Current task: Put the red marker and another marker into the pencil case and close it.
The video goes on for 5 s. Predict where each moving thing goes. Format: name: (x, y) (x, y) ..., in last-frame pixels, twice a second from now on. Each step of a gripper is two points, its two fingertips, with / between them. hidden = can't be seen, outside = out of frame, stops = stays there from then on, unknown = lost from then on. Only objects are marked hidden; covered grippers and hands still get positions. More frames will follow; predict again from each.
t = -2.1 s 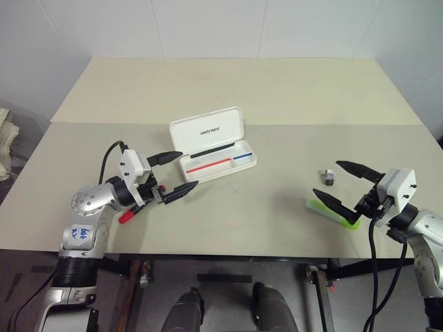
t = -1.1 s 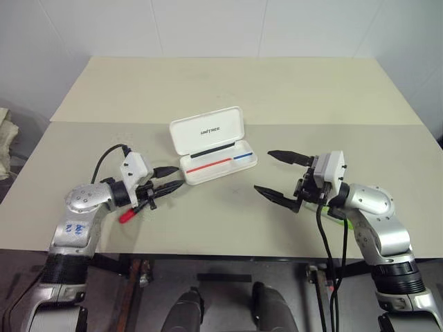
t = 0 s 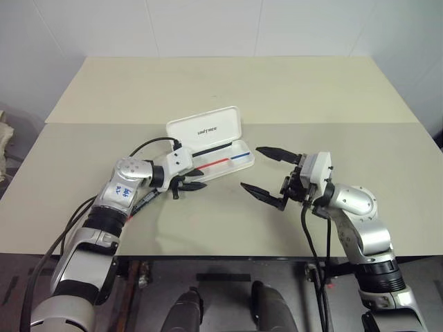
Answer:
white pencil case: (213, 147) (221, 153) (231, 160) (237, 169) (239, 167) (240, 169) (237, 170) stops
red and black marker: (141, 205) hidden hidden hidden hidden hidden hidden hidden (148, 213) (148, 213) (153, 213)
left gripper: (204, 174)/(207, 185) (209, 180)/(212, 189) (214, 188)/(217, 195) (217, 198)/(218, 203) (222, 197)/(224, 203) (226, 199)/(224, 219) (218, 192)/(221, 221) (200, 189)/(210, 219) (147, 191)/(168, 215) (141, 207)/(159, 227) (152, 212)/(157, 218)
right gripper: (255, 149)/(240, 183) (263, 152)/(251, 187) (274, 159)/(265, 194) (283, 168)/(276, 201) (284, 168)/(277, 203) (281, 167)/(272, 201) (273, 170)/(266, 204) (264, 172)/(259, 206) (255, 170)/(251, 205) stops

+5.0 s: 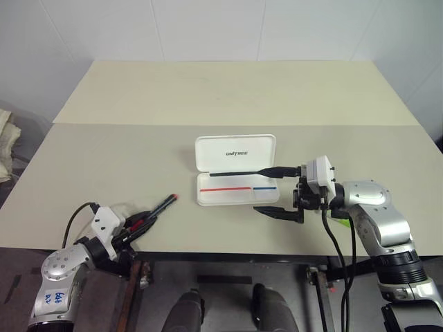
white pencil case: (234, 171) (234, 171) (234, 171) (234, 171) (234, 171) (234, 171) (234, 171) (231, 171) (230, 171) (226, 171) (222, 170)
red and black marker: (153, 213) (163, 202) (193, 187) (228, 180) (235, 181) (234, 185) (234, 185) (231, 184) (229, 183) (226, 183) (223, 183)
green highlighter: (332, 214) (332, 214) (332, 214) (332, 214) (332, 214) (332, 214) (332, 214) (325, 211) (320, 209) (292, 181) (225, 187)
small wrapped eraser: hidden hidden hidden (327, 177) (327, 177) (326, 177) (325, 176) (322, 175) (320, 174) (316, 173) hidden
left gripper: (152, 212)/(157, 218) (161, 200)/(165, 207) (190, 183)/(194, 192) (225, 175)/(228, 185) (233, 170)/(237, 189) (234, 170)/(238, 202) (231, 181)/(230, 216) (207, 185)/(205, 222) (194, 186)/(190, 221) (190, 185)/(188, 219) (179, 185)/(181, 219)
right gripper: (257, 172)/(253, 207) (255, 169)/(250, 204) (263, 169)/(255, 203) (279, 176)/(267, 207) (286, 180)/(272, 210) (306, 183)/(291, 211) (345, 187)/(330, 211) (335, 197)/(324, 215) (320, 203)/(314, 214) (291, 174)/(284, 187) (223, 180)/(221, 196)

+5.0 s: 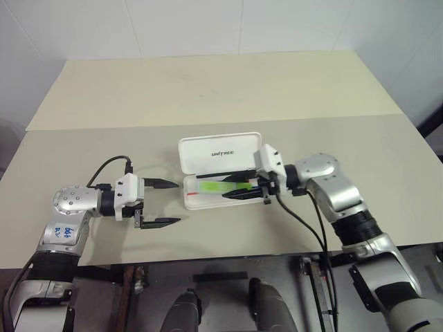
green highlighter: (225, 187) (215, 195) stops
small wrapped eraser: hidden hidden (312, 171) (312, 171) (312, 171) hidden (312, 171) (312, 171) (308, 169) (286, 159) (260, 182)
left gripper: (179, 185)/(181, 219) (175, 189)/(179, 222) (173, 190)/(178, 224) (174, 188)/(180, 221) (177, 186)/(183, 220) (185, 186)/(190, 219) (195, 183)/(200, 216) (196, 182)/(201, 215) (196, 182)/(201, 214) (197, 181)/(201, 213) (195, 184)/(199, 216)
right gripper: (223, 180)/(221, 196) (212, 187)/(212, 202) (206, 189)/(206, 203) (206, 180)/(207, 199) (206, 164)/(208, 196) (258, 153)/(248, 180) (319, 144)/(290, 153) (323, 165)/(300, 164) (311, 166)/(301, 167) (287, 156)/(281, 160) (261, 177)/(257, 186)

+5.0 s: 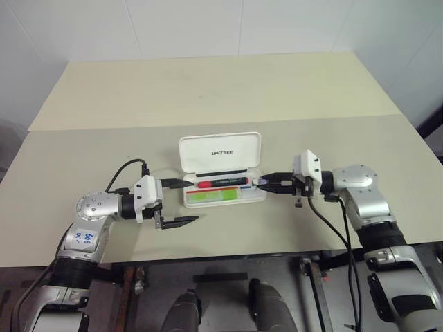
white pencil case: (222, 170) (222, 170) (222, 170) (222, 170) (222, 170) (223, 170) (226, 170) (230, 173) (231, 181) (230, 185) (229, 186)
small wrapped eraser: (260, 182) (257, 187) (255, 192) (255, 192) (255, 192) (255, 192) (258, 192) (260, 192) hidden hidden hidden
left gripper: (195, 184)/(199, 216) (192, 183)/(198, 216) (192, 183)/(197, 216) (185, 178)/(190, 200) (174, 169)/(176, 177) (166, 150)/(167, 152) (177, 141)/(178, 144) (187, 146)/(189, 150) (204, 162)/(206, 165) (220, 179)/(222, 182) (226, 184)/(228, 187)
right gripper: (261, 177)/(257, 186) (258, 182)/(254, 191) (250, 170)/(251, 201) (273, 167)/(269, 199) (299, 172)/(291, 203) (301, 170)/(290, 200) (300, 169)/(289, 199) (293, 166)/(282, 197) (290, 165)/(277, 195) (288, 164)/(274, 194) (289, 167)/(274, 197)

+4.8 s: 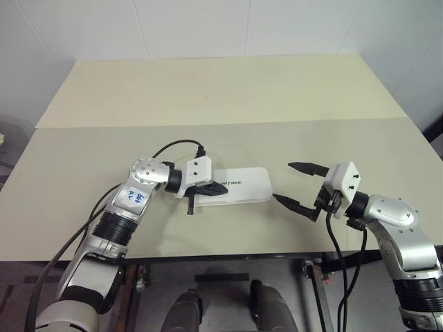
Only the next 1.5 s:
left gripper: (226, 189)/(228, 192) (225, 177)/(227, 179) (190, 159)/(199, 181) (164, 165)/(179, 194)
right gripper: (287, 164)/(273, 194) (291, 173)/(277, 201) (289, 170)/(277, 199) (295, 163)/(283, 192)

